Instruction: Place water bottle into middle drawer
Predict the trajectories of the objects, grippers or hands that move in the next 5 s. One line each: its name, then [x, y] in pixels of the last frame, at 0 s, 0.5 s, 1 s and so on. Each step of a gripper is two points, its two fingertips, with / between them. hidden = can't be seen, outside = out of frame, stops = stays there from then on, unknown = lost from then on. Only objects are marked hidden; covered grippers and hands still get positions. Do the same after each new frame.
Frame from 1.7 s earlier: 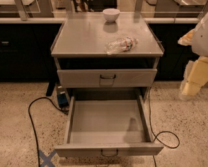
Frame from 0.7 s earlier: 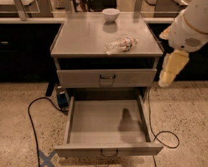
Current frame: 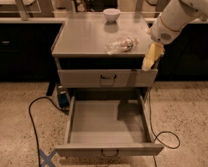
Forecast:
clear plastic water bottle: [121, 46] [121, 46] [121, 46] [121, 46] [121, 46] [120, 46] [120, 47] [119, 47] [115, 45] [105, 54] [104, 58]
robot gripper with yellow fingers: [145, 69]/[147, 32] [140, 65]/[143, 30] [136, 61]/[139, 28] [132, 58]/[135, 27] [128, 59]/[130, 31] [124, 59]/[125, 34] [122, 58]/[122, 37] [120, 55]/[119, 40] [116, 53]/[118, 39] [106, 62]/[106, 48] [104, 66]/[105, 52]

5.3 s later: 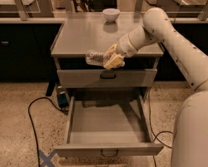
clear plastic water bottle: [104, 60] [111, 74] [117, 94] [115, 101] [114, 102] [113, 114] [113, 123] [112, 125] [110, 128] [109, 126] [110, 123]
robot gripper with yellow fingers: [105, 68]/[106, 53] [111, 81]/[112, 67] [117, 102]/[117, 88] [115, 108]/[116, 94] [114, 110]/[114, 96] [112, 121]/[113, 108] [112, 128]/[114, 117] [110, 131]/[112, 120] [108, 134]/[110, 124] [107, 132]/[110, 122] [107, 128]/[110, 119]

